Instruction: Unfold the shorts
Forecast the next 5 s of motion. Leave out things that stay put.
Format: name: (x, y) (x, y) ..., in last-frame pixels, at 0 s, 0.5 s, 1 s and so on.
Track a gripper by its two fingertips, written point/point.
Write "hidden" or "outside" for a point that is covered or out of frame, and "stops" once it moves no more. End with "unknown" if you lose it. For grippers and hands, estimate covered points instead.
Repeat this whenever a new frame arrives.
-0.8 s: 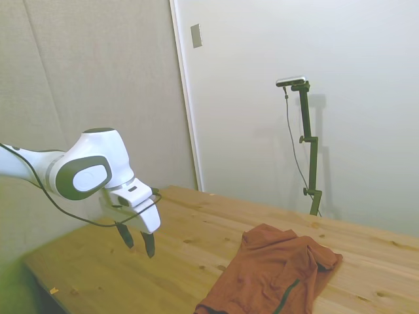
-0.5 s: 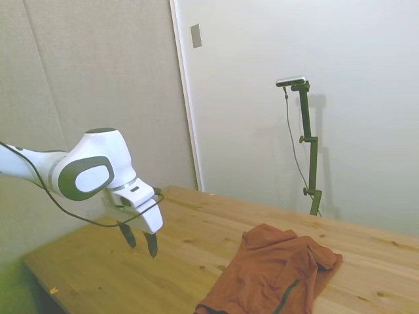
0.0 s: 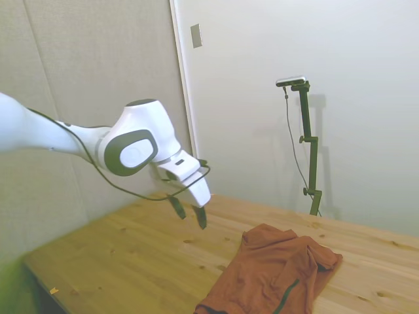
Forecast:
rust-brown shorts: (271, 277) (271, 277) (271, 277) (271, 277) (271, 277) (271, 277) (271, 277) (270, 275) (266, 268) (259, 265) (255, 266)
gripper: (210, 224)/(191, 215) (284, 225)/(260, 211) (312, 239)/(288, 222) (331, 258)/(308, 238) (326, 265)/(305, 244) (319, 266)/(307, 253) (316, 263)/(312, 258) (301, 239)/(301, 239) (249, 205)/(249, 205) (212, 209)/(212, 209) (202, 218)/(202, 218)

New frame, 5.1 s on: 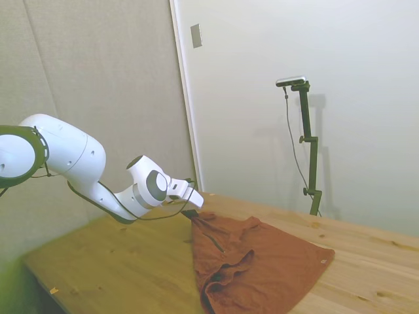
rust-brown shorts: (255, 266) (254, 266) (254, 266) (254, 266) (254, 266) (254, 266) (254, 266) (254, 266) (254, 266) (251, 265) (243, 265)
gripper: (200, 219)/(200, 219) (198, 215)/(198, 215) (208, 195)/(201, 194) (246, 197)/(229, 195) (268, 235)/(243, 230) (260, 248)/(235, 242) (255, 253)/(230, 247) (254, 256)/(236, 252) (248, 253)/(243, 252) (228, 239)/(228, 239) (163, 239)/(163, 239)

